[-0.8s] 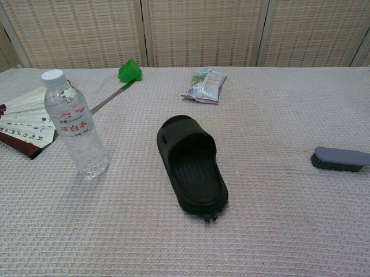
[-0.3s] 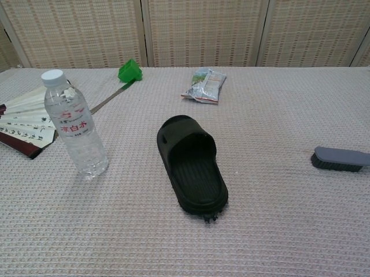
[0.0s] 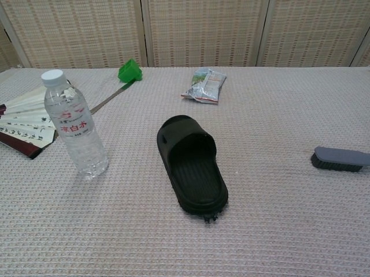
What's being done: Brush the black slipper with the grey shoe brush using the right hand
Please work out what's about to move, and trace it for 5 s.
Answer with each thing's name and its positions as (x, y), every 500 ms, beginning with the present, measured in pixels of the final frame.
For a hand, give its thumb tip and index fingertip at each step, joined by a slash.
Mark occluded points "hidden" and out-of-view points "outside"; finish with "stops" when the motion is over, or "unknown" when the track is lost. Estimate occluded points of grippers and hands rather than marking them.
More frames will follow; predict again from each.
grey shoe brush: (363, 160) (363, 160) (363, 160) (364, 160) (364, 161) (364, 154) (362, 150) (361, 145) (356, 128) (345, 107) (302, 98)
right robot hand: outside (369, 164)/(364, 148) outside outside outside outside outside outside (369, 137)/(361, 136) (365, 123)/(343, 120) (325, 114)/(300, 112)

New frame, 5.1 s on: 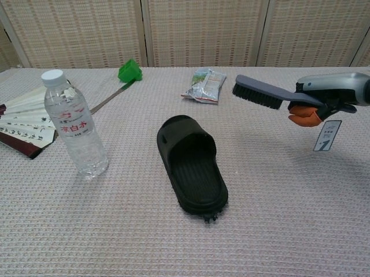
grey shoe brush: (291, 97) (236, 115) (212, 116) (242, 121) (228, 120) (226, 118) (219, 117) (236, 116) (257, 91) (317, 140) (321, 153)
right robot hand: (316, 113)/(290, 111) (260, 126)/(239, 125) (236, 125)/(217, 124) (267, 131)/(247, 130) (253, 130)/(234, 130) (251, 128)/(232, 128) (244, 127)/(225, 126) (262, 126)/(241, 125) (282, 106)/(258, 103) (350, 150)/(323, 146) (358, 165)/(335, 158)

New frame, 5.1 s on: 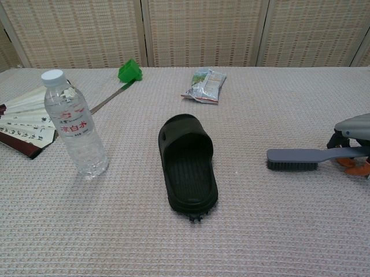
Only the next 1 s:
grey shoe brush: (321, 156) (314, 151) (317, 154)
right robot hand: (360, 168)/(337, 160) (369, 95)/(348, 80) outside

